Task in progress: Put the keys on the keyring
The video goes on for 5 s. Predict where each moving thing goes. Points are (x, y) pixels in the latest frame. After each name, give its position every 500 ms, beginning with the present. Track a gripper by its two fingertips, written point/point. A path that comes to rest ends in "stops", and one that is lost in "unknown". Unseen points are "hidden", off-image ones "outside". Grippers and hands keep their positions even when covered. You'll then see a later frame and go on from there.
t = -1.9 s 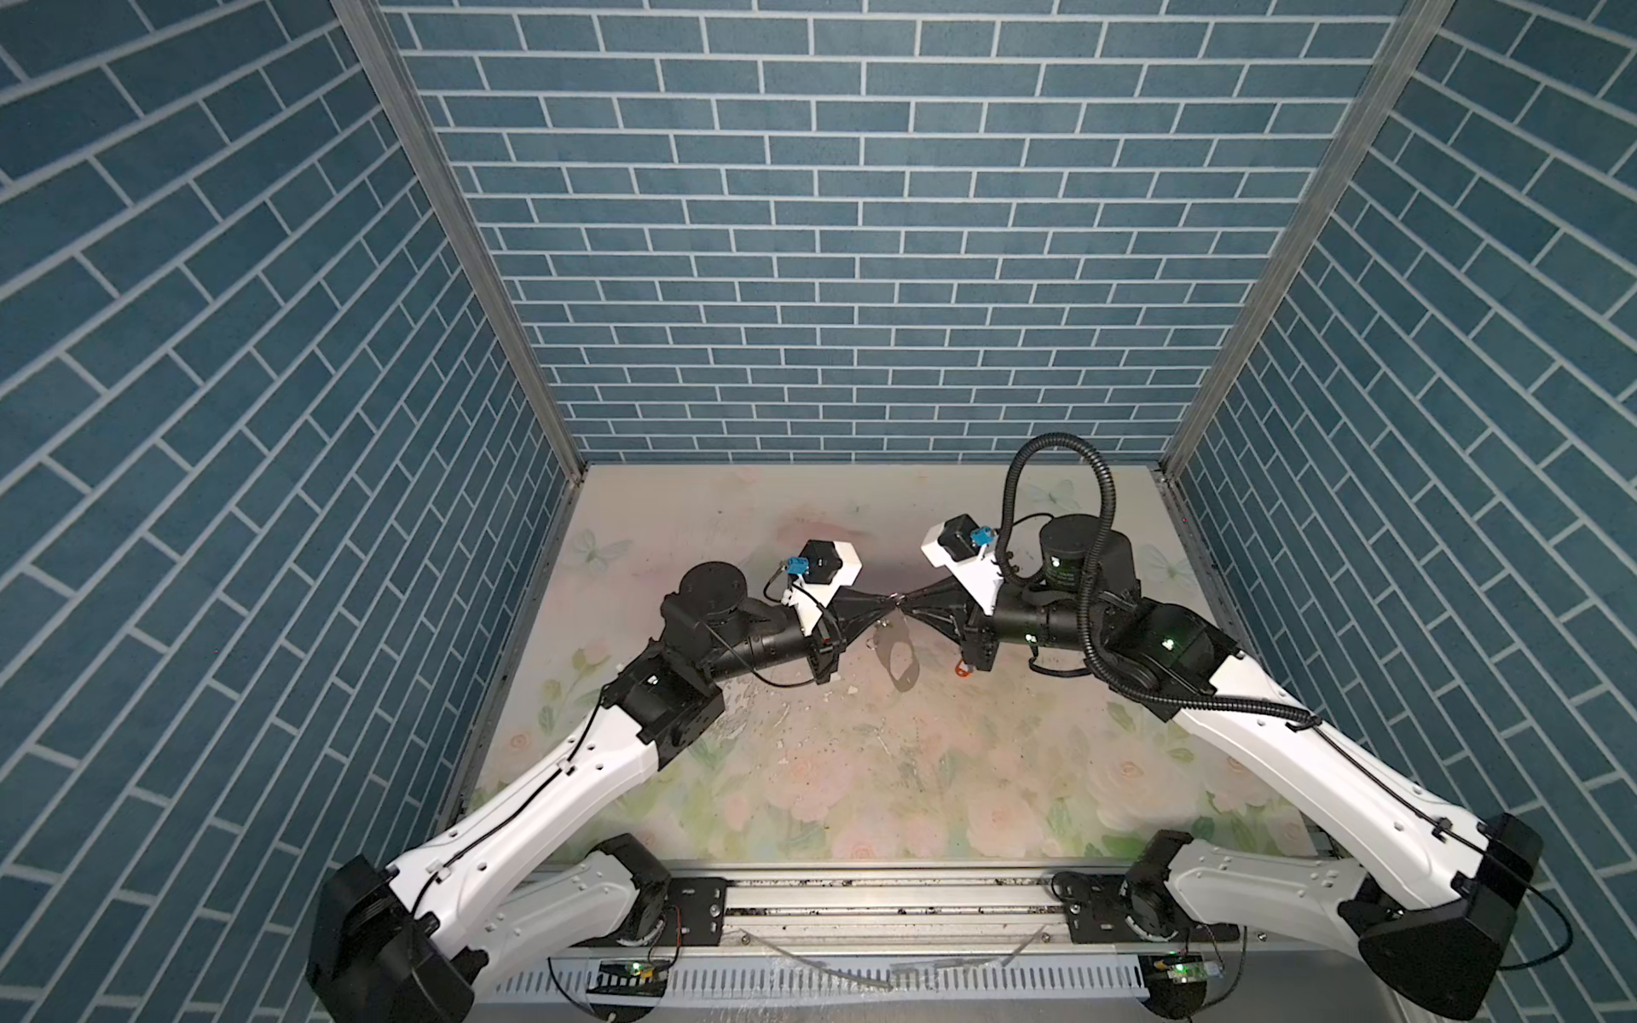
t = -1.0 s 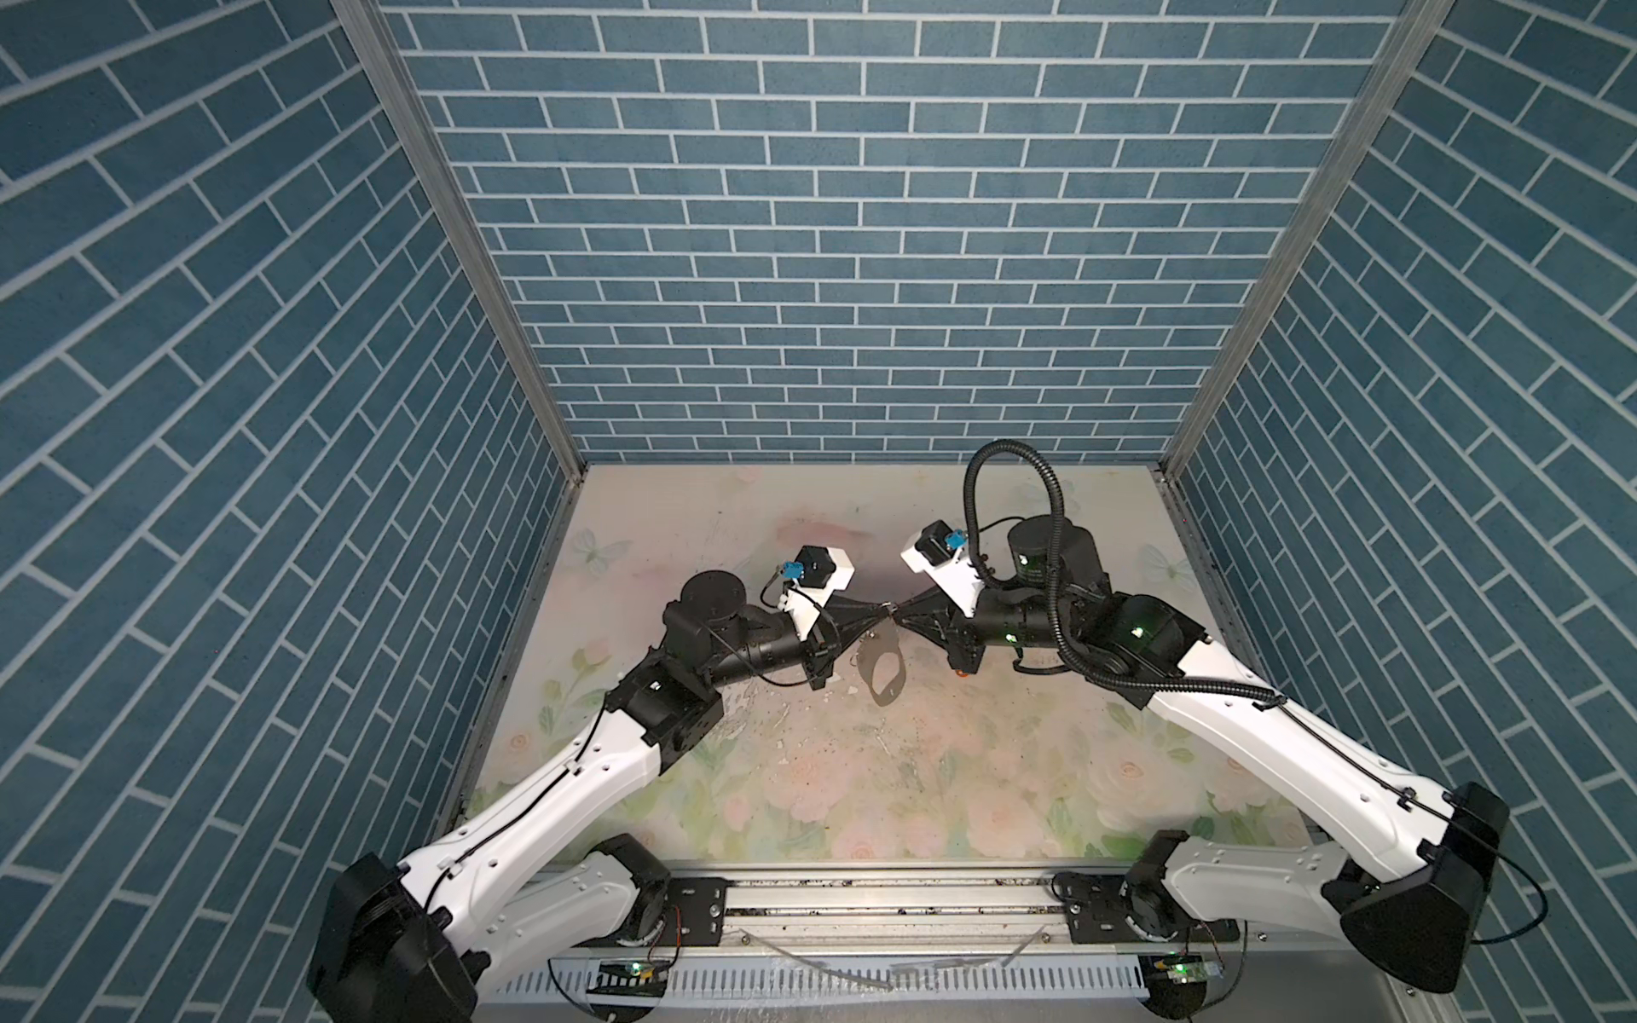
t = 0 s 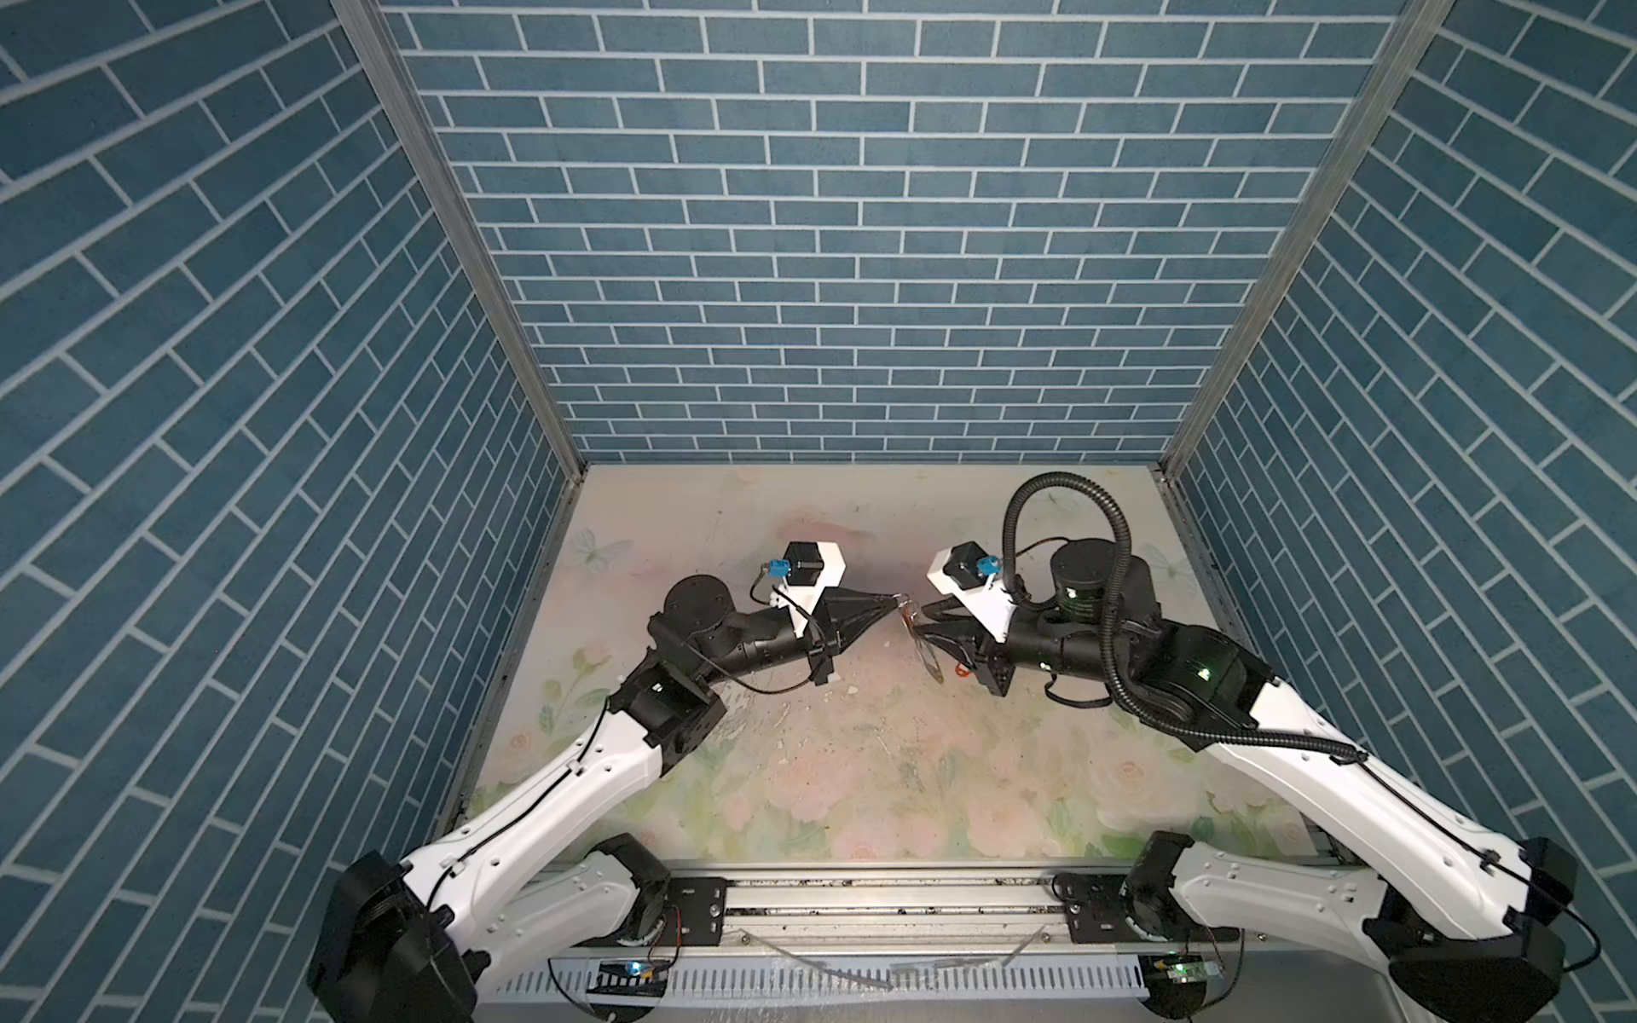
grey metal keyring plate: (923, 644) (883, 642) (885, 645) (890, 644) (874, 630) (883, 636) (885, 642) (881, 646) (889, 644) (883, 644) (859, 643)
robot's right gripper: (915, 629)/(922, 614) (923, 626)/(931, 610) (906, 605)/(910, 597) (895, 601)/(896, 599) (868, 629)/(868, 629) (875, 635)/(875, 635) (919, 619)/(923, 614) (907, 618)/(911, 612) (903, 616)/(907, 609) (897, 611)/(902, 604) (891, 608)/(894, 603)

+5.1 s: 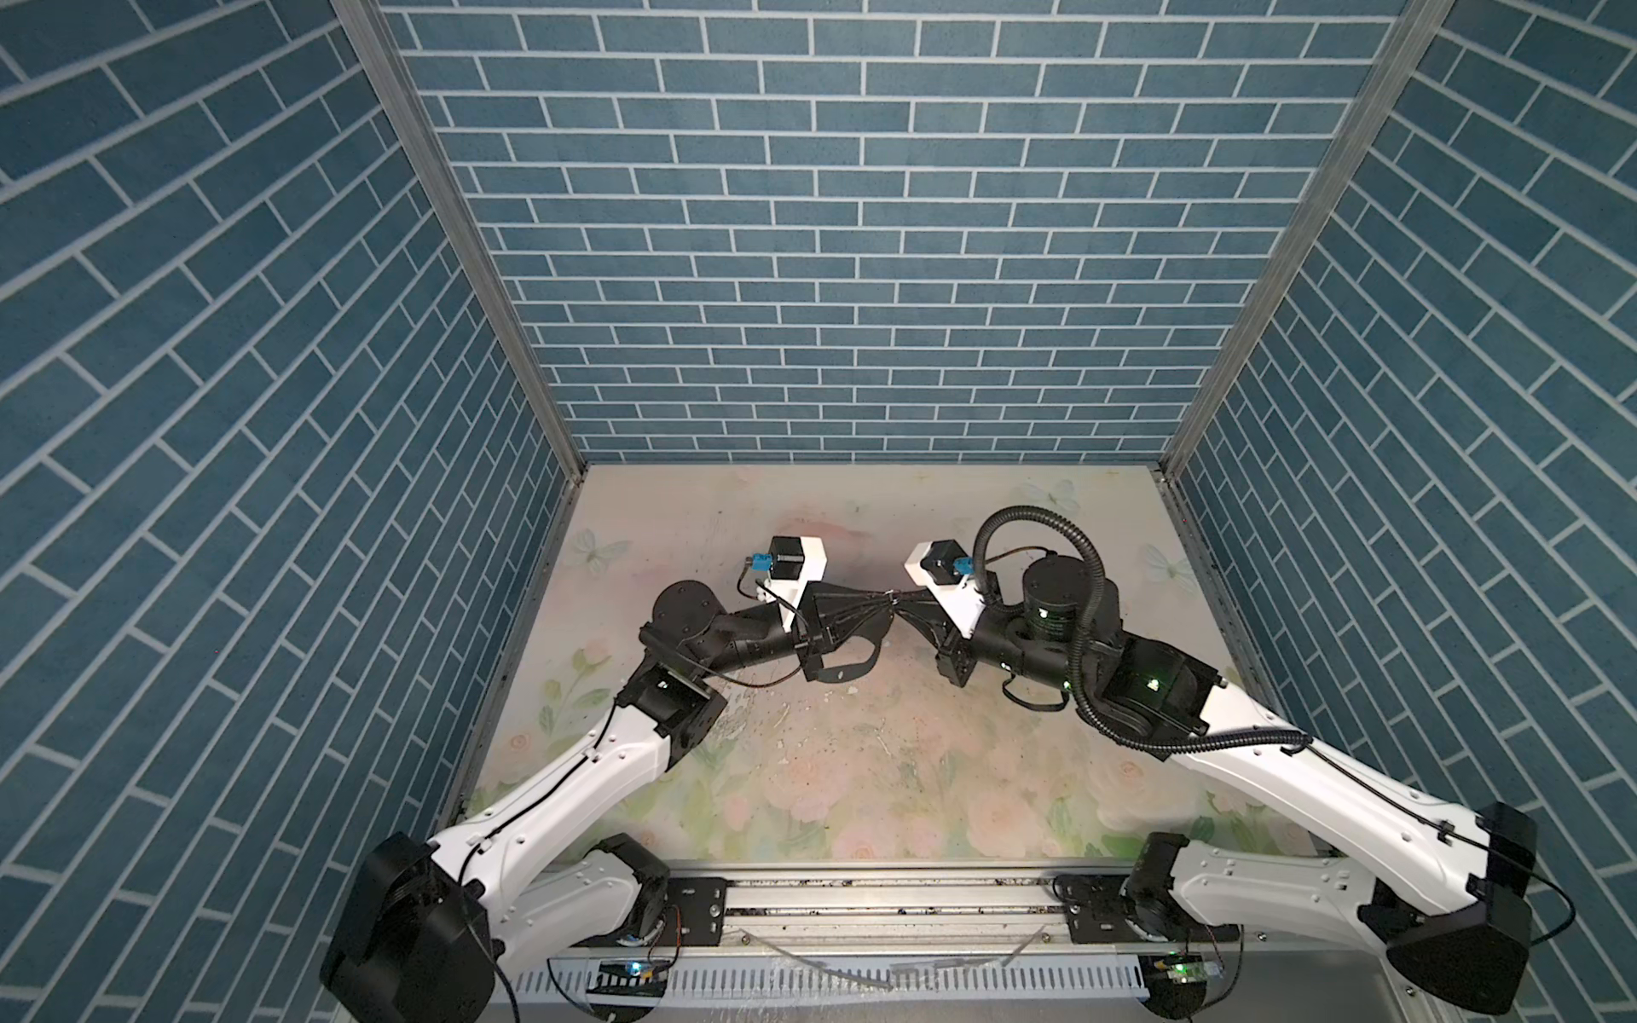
grey metal keyring plate: (852, 642) (847, 627) (847, 621) (854, 637) (874, 632) (867, 604) (851, 604) (852, 600) (843, 602) (847, 595) (860, 594)
robot's left gripper: (890, 601)/(890, 601) (889, 593)/(889, 593) (883, 584)/(883, 585) (887, 596)/(887, 596) (884, 588)/(884, 588) (857, 570)/(857, 570) (846, 559)/(846, 559) stops
robot's right gripper: (890, 605)/(892, 602) (884, 599)/(884, 597) (869, 595)/(870, 593) (905, 618)/(915, 603) (917, 613)/(930, 594) (914, 601)/(931, 582) (890, 616)/(905, 595) (872, 618)/(886, 597) (860, 621)/(872, 599) (853, 622)/(865, 601) (851, 603)/(866, 586)

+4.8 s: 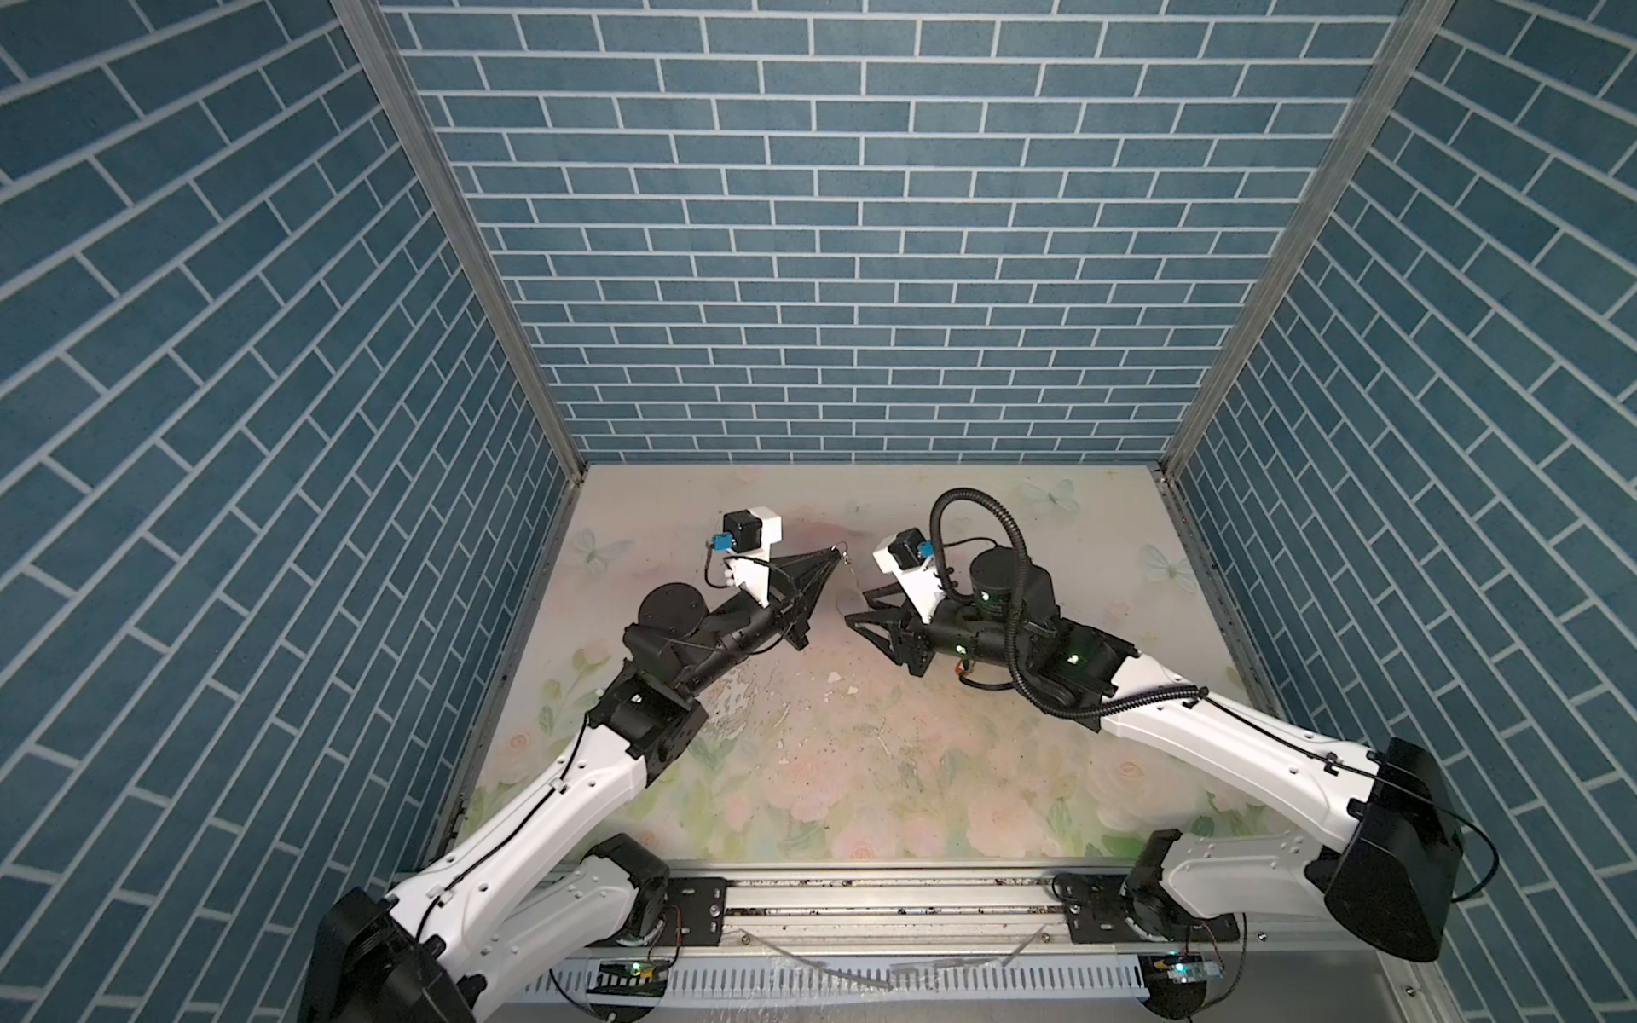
grey metal keyring plate: (854, 593) (868, 596) (882, 598) (908, 580) (910, 606) (908, 618) (904, 620) stops
robot's left gripper: (838, 553)/(838, 553) (840, 554)/(840, 555) (813, 554)/(836, 568) (796, 611)/(821, 623) (835, 635)/(861, 655) (849, 624)/(875, 650) (859, 627)/(876, 646) (863, 633)/(868, 640) (861, 634)/(864, 638) (857, 634)/(872, 655) (868, 644)/(872, 651)
robot's right gripper: (848, 618)/(862, 599) (854, 581)/(864, 570) (880, 578)/(880, 578) (911, 555)/(911, 555) (909, 584)/(909, 584) (904, 586)/(905, 586) (898, 592)/(898, 591) stops

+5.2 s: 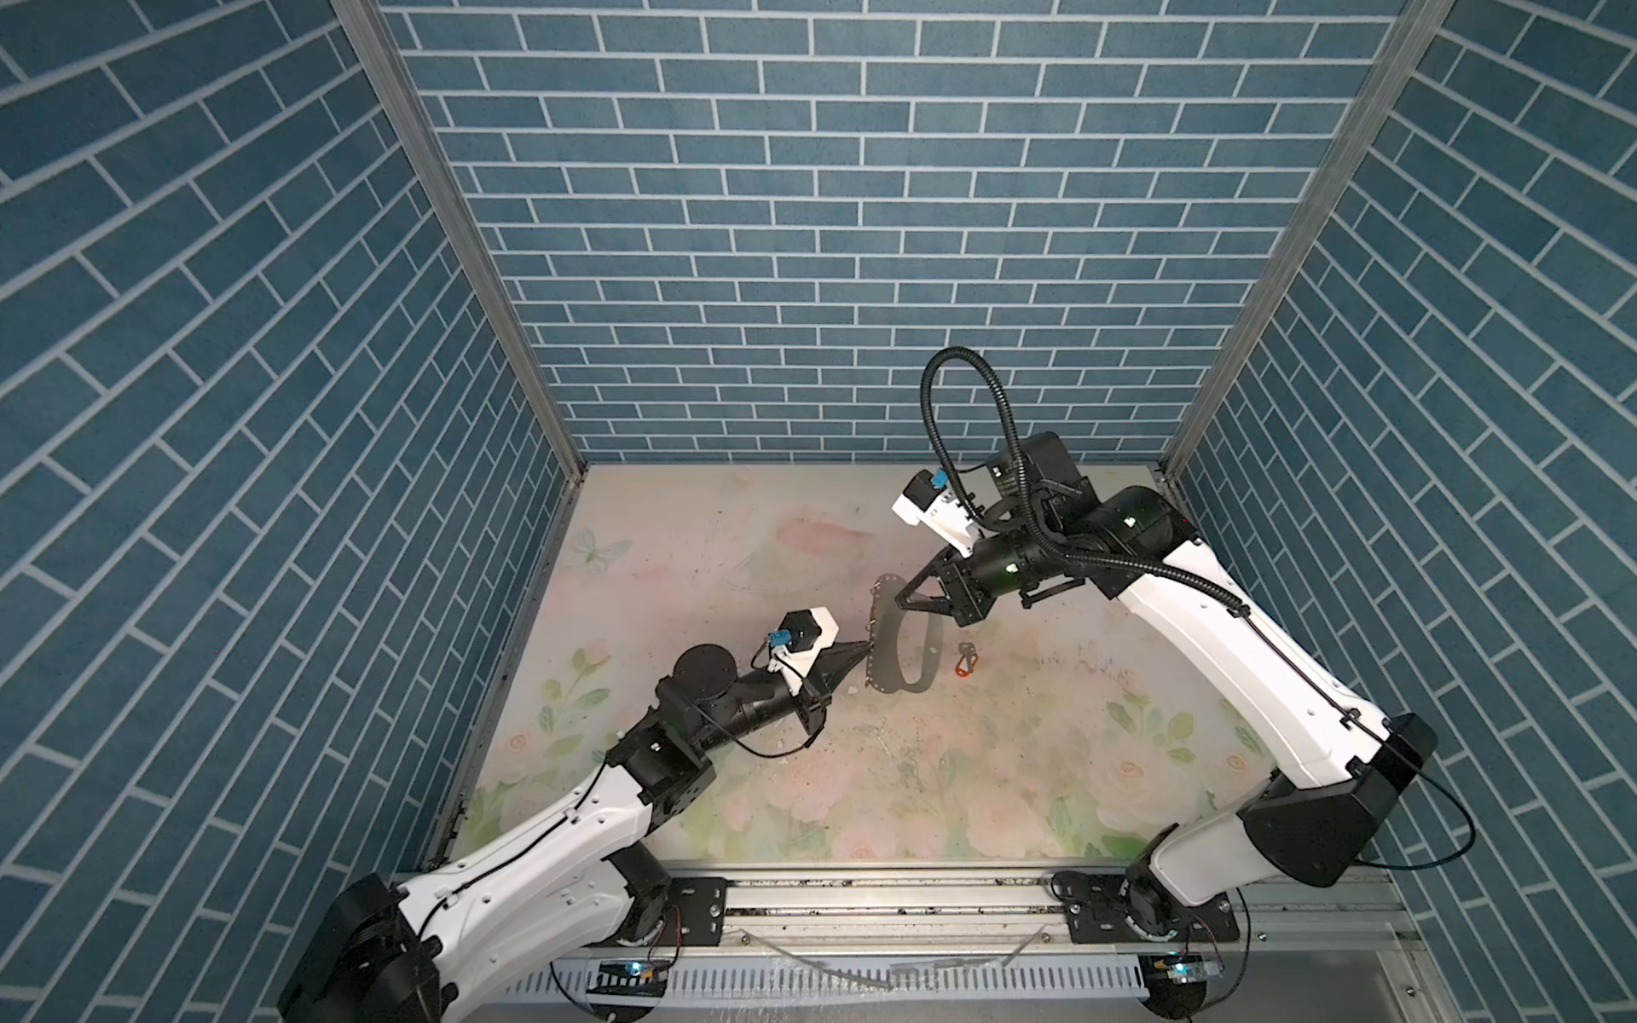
grey metal keyring plate: (903, 632) (900, 634) (890, 640) (883, 643) (883, 644) (885, 643) (890, 639) (888, 628) (888, 624) (890, 624) (868, 609)
robot's left gripper: (870, 648)/(870, 649) (867, 649)/(868, 650) (858, 653)/(859, 654) (850, 654)/(850, 654) (849, 655)/(849, 655) (848, 654)/(848, 654) (854, 652)/(855, 653) (855, 633)/(855, 634) (856, 625)/(857, 626) (855, 641)/(855, 641) (838, 601)/(838, 601)
robot's right gripper: (899, 603)/(899, 603) (899, 603)/(899, 603) (895, 605)/(895, 605) (886, 604)/(886, 604) (890, 603)/(890, 603) (889, 602)/(895, 600) (898, 607)/(922, 597) (901, 625)/(906, 622) (895, 584)/(895, 584) (898, 600)/(898, 600) (913, 622)/(932, 617)

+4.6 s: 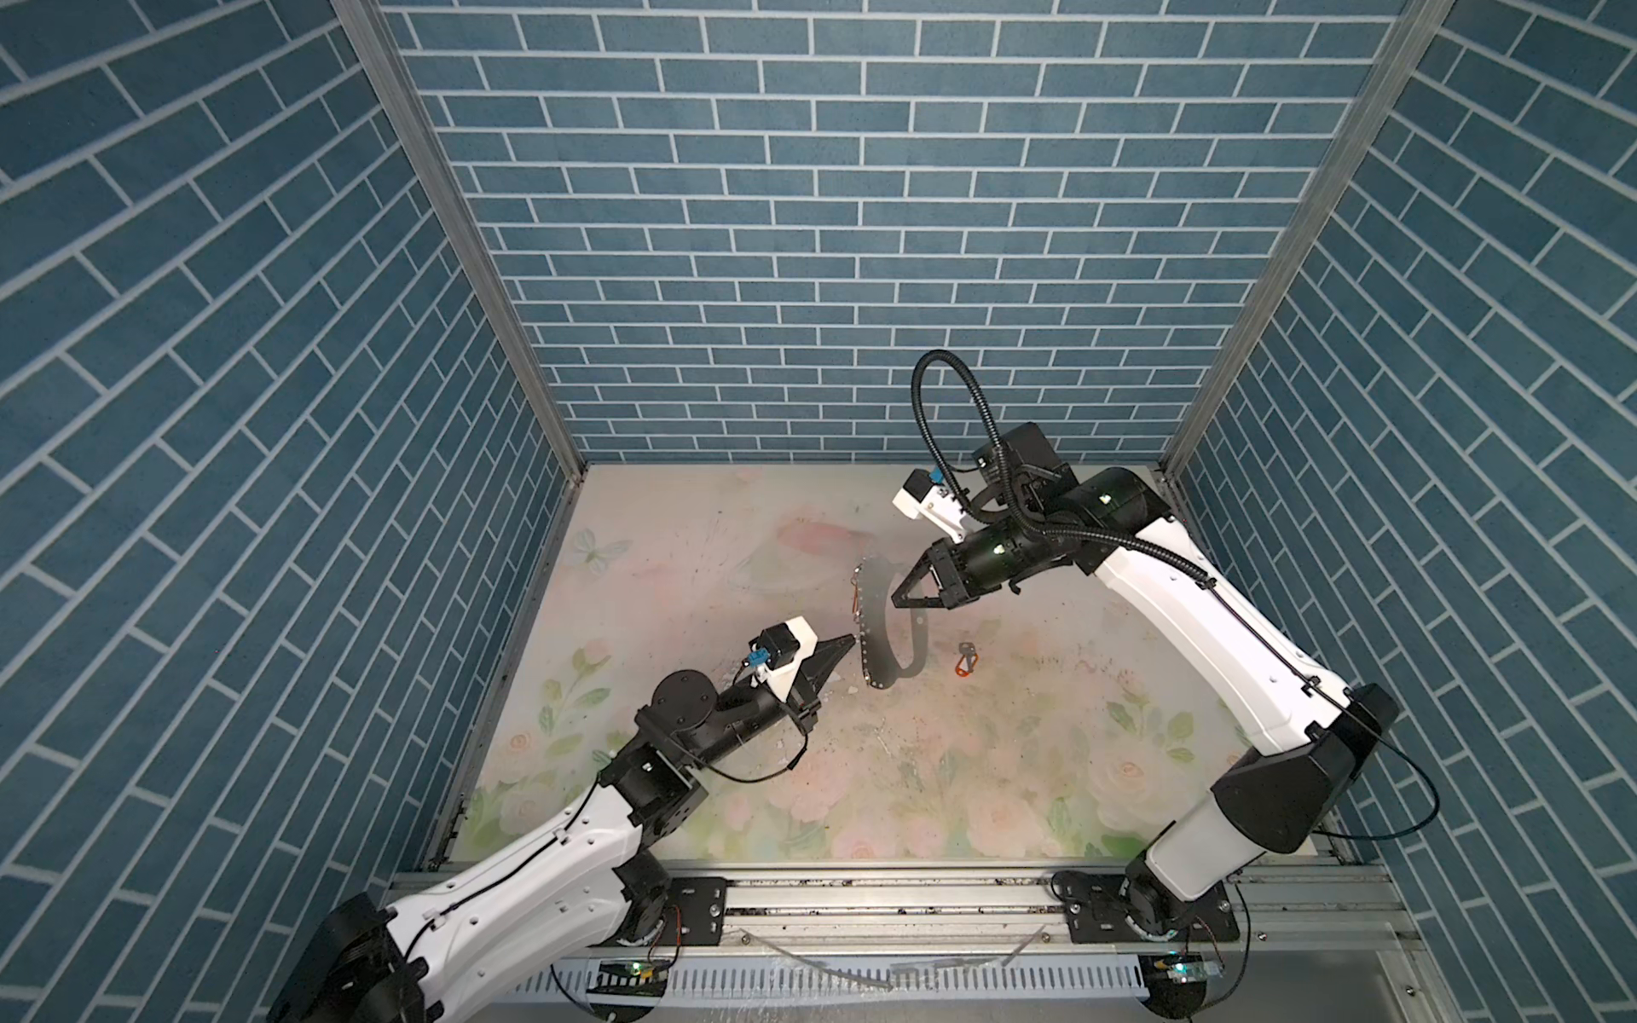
grey metal keyring plate: (890, 624) (862, 605) (834, 586) (839, 607) (830, 629) (830, 630) (840, 627) (862, 655) (883, 662) (882, 668) (876, 674)
key with red tag: (854, 598) hidden hidden (826, 647) hidden hidden hidden (854, 665) hidden hidden hidden
key with red tag: (964, 660) (964, 660) (964, 660) (964, 660) (964, 660) (964, 660) (964, 660) (964, 615) (948, 636) (953, 674) (959, 696)
robot's left gripper: (854, 640)/(854, 640) (828, 591)/(828, 591) (810, 571)/(810, 571) (818, 586)/(818, 586) (818, 601)/(819, 601) (818, 601)/(818, 601) (819, 601)/(819, 601) (854, 629)/(854, 629) (878, 638)/(878, 638) stops
robot's right gripper: (897, 601)/(897, 601) (918, 619)/(938, 613) (950, 619)/(973, 614) (971, 664)/(992, 662) (971, 665)/(985, 663) (969, 648)/(978, 647) (972, 645)/(973, 645) (971, 590)/(971, 590) (949, 623)/(949, 623) (950, 664)/(950, 664) (944, 673)/(950, 671)

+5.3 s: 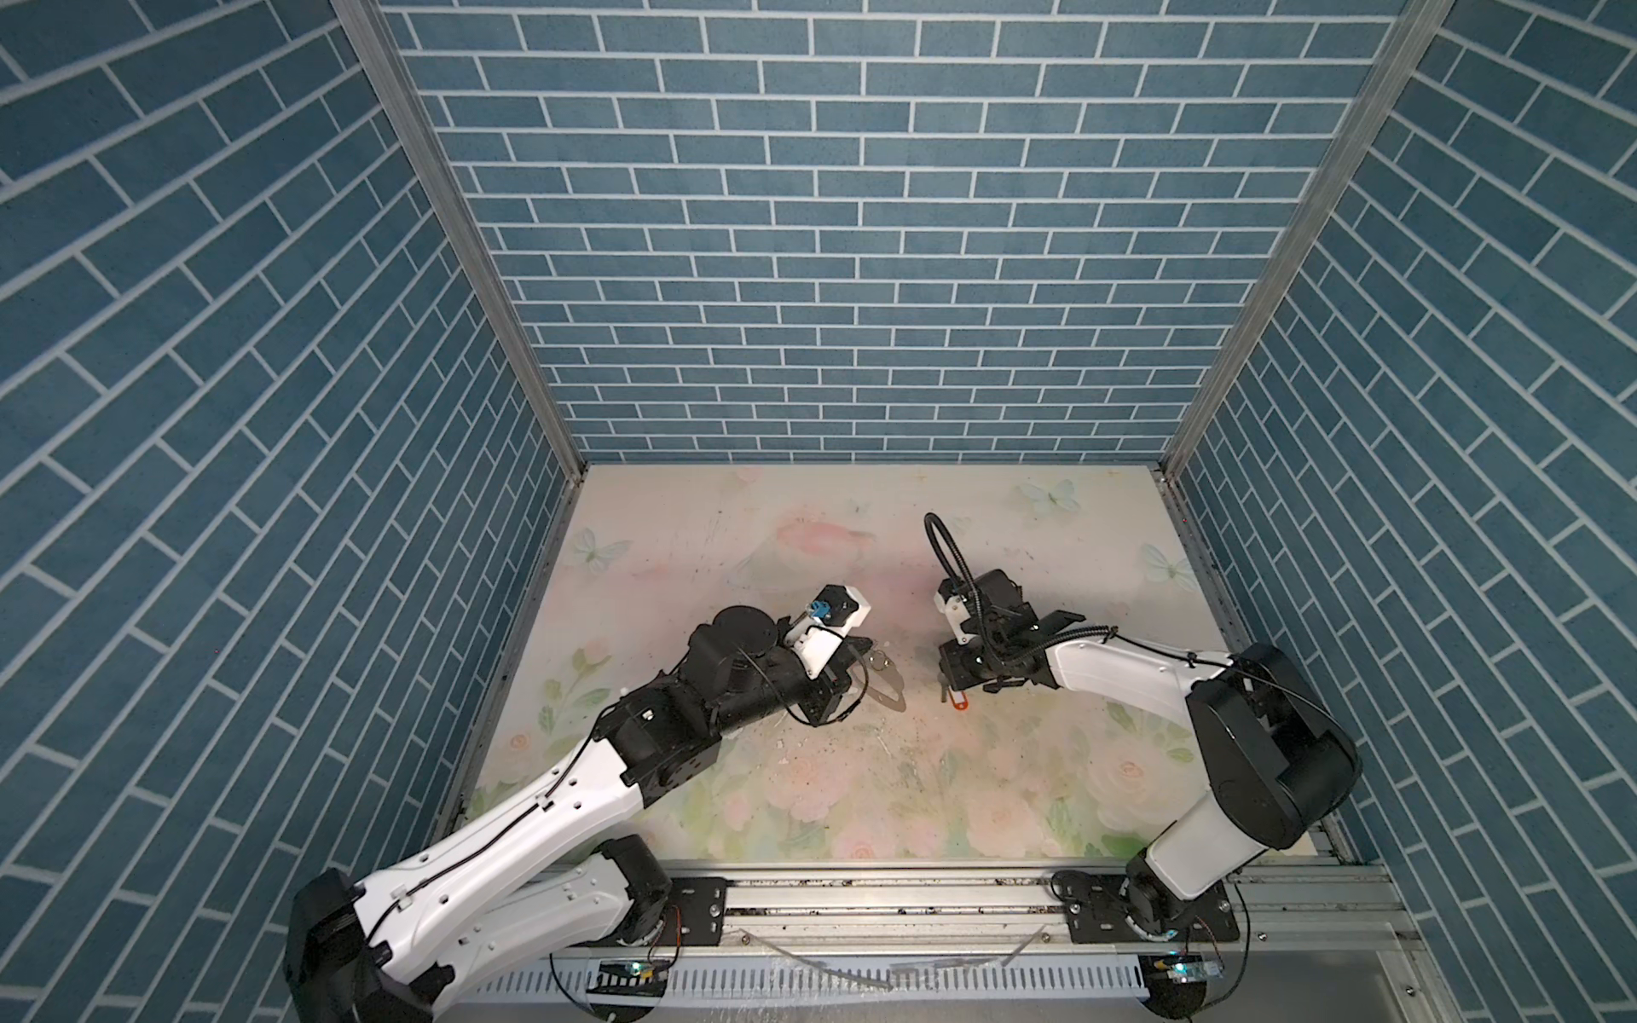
grey metal keyring plate: (875, 675) (877, 673) (877, 676) (879, 678) (880, 683) (880, 690) (890, 696) (908, 701) (905, 678) stops
key with red tag: hidden hidden (854, 675) hidden hidden hidden hidden (883, 662) hidden (895, 624) (872, 642)
key with red tag: (959, 696) (959, 696) hidden hidden hidden (954, 657) (944, 668) (929, 685) (931, 673) (913, 683) (916, 673)
robot's left gripper: (871, 645)/(871, 645) (871, 646)/(871, 646) (872, 647)/(872, 647) (873, 648)/(873, 648) (873, 649)/(874, 649) (875, 653)/(875, 653) (879, 675)/(879, 675) (907, 683)/(907, 683) (902, 648)/(902, 648) (909, 650)/(909, 650) (907, 667)/(907, 667)
robot's right gripper: (941, 667)/(949, 665) (943, 669)/(948, 667) (945, 675)/(952, 673) (948, 682)/(954, 680) (951, 682)/(952, 682) (956, 662)/(956, 662) (948, 653)/(948, 653) (933, 673)/(933, 673) (935, 664)/(935, 664) (916, 673)/(916, 673) (925, 661)/(925, 661)

